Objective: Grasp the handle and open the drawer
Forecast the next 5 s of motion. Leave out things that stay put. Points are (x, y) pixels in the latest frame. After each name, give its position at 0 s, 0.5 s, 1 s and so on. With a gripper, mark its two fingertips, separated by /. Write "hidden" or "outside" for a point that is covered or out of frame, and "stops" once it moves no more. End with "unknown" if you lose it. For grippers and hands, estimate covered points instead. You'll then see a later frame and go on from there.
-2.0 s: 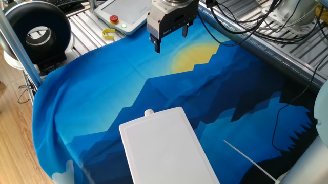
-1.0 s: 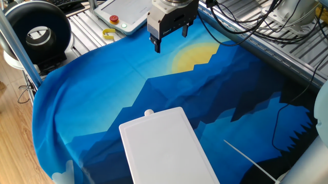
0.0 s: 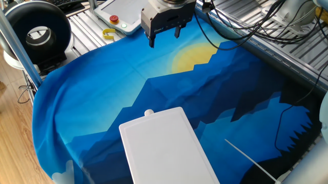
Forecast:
gripper: (163, 43)/(165, 42) (162, 42)/(164, 42) (161, 42)/(163, 42) (161, 43)/(162, 42) (158, 45)/(160, 44) (155, 47)/(157, 46) (155, 52)/(157, 51) (160, 62)/(162, 61) (163, 71)/(165, 71) (165, 75)/(167, 75) (167, 76)/(169, 75)

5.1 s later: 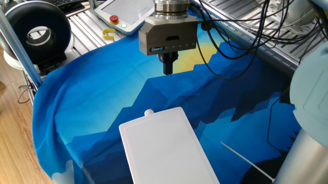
gripper: (168, 76)/(170, 75) (167, 78)/(169, 78) (165, 81)/(167, 80) (163, 82)/(165, 81) (163, 81)/(165, 81) (162, 80)/(164, 80) (161, 80)/(163, 80) (160, 80)/(162, 79) (159, 79)/(161, 79) (155, 78)/(157, 78) (154, 78)/(156, 77)

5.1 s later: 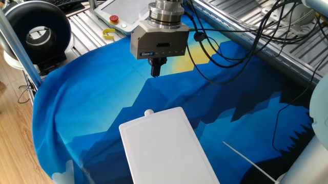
gripper: (154, 77)/(156, 77) (155, 78)/(157, 78) (155, 78)/(157, 78) (154, 79)/(157, 79) (146, 79)/(148, 79) (141, 76)/(143, 76) (140, 76)/(142, 76) (140, 76)/(142, 76) (136, 79)/(138, 79) (129, 99)/(131, 98) (140, 118)/(143, 118)

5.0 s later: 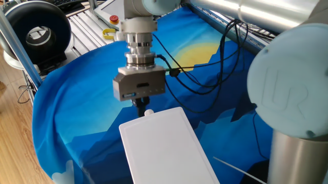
gripper: (140, 118)/(142, 118) (149, 122)/(151, 121) (138, 125)/(152, 123) (139, 127)/(160, 123) (145, 130)/(159, 127) (144, 133)/(158, 129) (143, 134)/(157, 130) (148, 134)/(155, 132) (148, 134)/(155, 132) stops

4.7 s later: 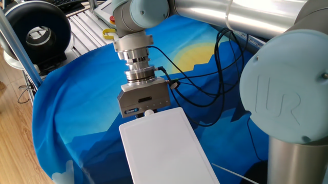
white plastic drawer cabinet: (165, 152) (165, 151) (164, 149) (162, 149) (160, 151) (159, 151) (158, 150) (157, 150) stops
gripper: (151, 134)/(153, 133) (150, 133)/(152, 133) (148, 132)/(150, 131) (147, 131)/(149, 130) (143, 132)/(146, 131) (143, 131)/(145, 130) (141, 128)/(143, 128) (140, 127)/(142, 127) (139, 127)/(141, 126) stops

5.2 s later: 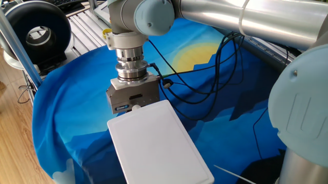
gripper: (136, 125)/(138, 125) (136, 124)/(138, 124) (135, 124)/(137, 123) (135, 121)/(137, 121) (135, 120)/(137, 119) (136, 118)/(138, 117) (134, 118)/(136, 118) (134, 118)/(136, 117) (133, 116)/(135, 116) stops

